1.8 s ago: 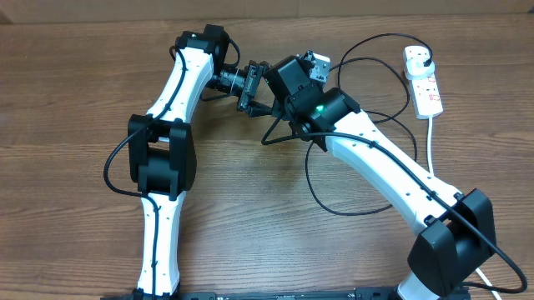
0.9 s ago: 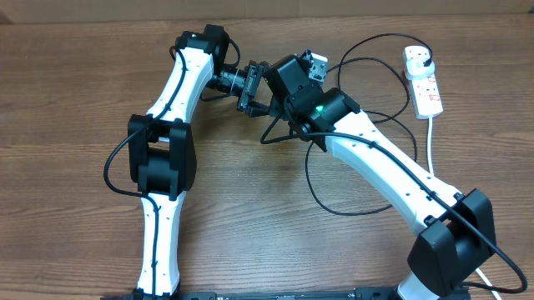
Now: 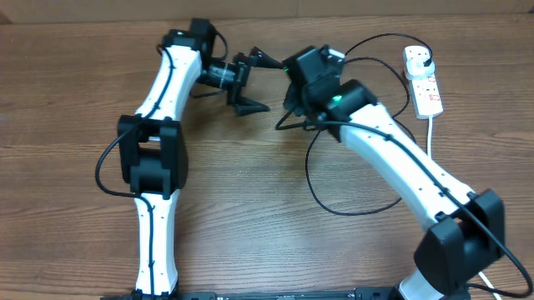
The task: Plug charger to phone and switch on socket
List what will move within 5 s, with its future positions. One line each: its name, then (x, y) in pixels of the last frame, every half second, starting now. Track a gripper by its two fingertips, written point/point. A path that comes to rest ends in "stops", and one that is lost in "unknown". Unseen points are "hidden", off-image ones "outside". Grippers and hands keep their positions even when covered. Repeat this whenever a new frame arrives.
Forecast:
blue Galaxy smartphone: hidden (306, 65) (296, 60) (287, 62) (276, 62) (250, 67) (238, 74) (231, 80) (230, 80) (231, 80) (229, 73)
robot's left gripper: (268, 106)/(280, 68) (210, 81)/(238, 50) (131, 124)/(169, 90) (126, 165)/(167, 137) (178, 120)/(189, 82) (234, 96)/(232, 56) (236, 88)/(233, 65) (235, 86)/(232, 64) (232, 83)/(229, 62) (232, 81)/(229, 66) (231, 74)/(231, 74)
robot's right gripper: (307, 95)/(307, 95) (319, 67)/(319, 67) (312, 63)/(312, 63) (308, 65)/(308, 65) (296, 64)/(296, 64) (268, 71)/(268, 71) (257, 77)/(257, 77) (249, 82)/(249, 82) (247, 83)/(247, 83) (246, 83)/(246, 83) (246, 79)/(247, 81)

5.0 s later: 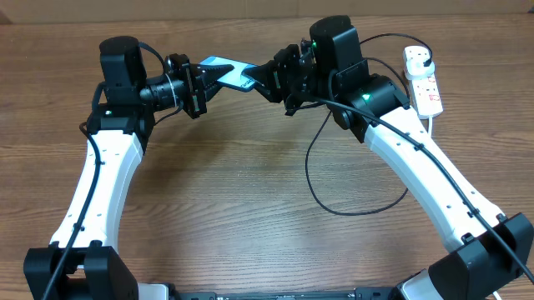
blue Galaxy smartphone: (229, 73) (224, 72) (204, 88) (216, 112) (219, 120) stops
robot's left gripper: (231, 74)/(231, 74) (226, 71)/(226, 71) (205, 88)/(205, 88) (219, 111)/(220, 111) (224, 122)/(224, 122) stops
robot's right gripper: (246, 79)/(247, 81) (230, 72)/(248, 106) (304, 99)/(335, 124) (334, 94)/(373, 114) (326, 101)/(353, 111) (326, 115)/(340, 120) (324, 109)/(335, 113) (340, 95)/(350, 99) (331, 101)/(339, 105) (330, 103)/(338, 107) (333, 105)/(333, 105)

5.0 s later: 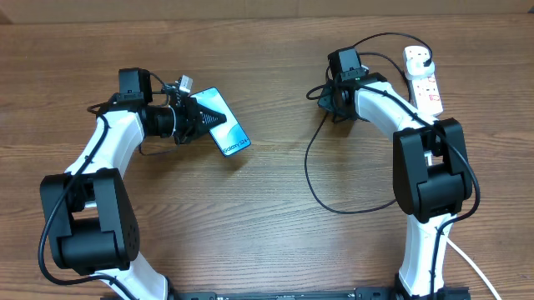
blue Galaxy smartphone: (219, 122) (220, 118) (218, 101) (216, 83) (218, 73) (226, 76) stops
black charging cable: (366, 119) (364, 122) (358, 129) (353, 135) (349, 138) (348, 136) (344, 137) (344, 135) stops
robot's left gripper: (223, 121)/(223, 121) (224, 116)/(224, 116) (221, 77)/(221, 77) (217, 70)/(217, 70) (227, 74)/(227, 74) stops
robot's right gripper: (333, 105)/(333, 105) (318, 113)/(318, 113) (293, 114)/(293, 114) (271, 137)/(271, 137) (265, 138)/(265, 138) (263, 130)/(263, 130) (253, 133)/(253, 133) (253, 127)/(253, 127) (255, 129)/(255, 129) (253, 125)/(253, 125) (252, 123)/(252, 123)

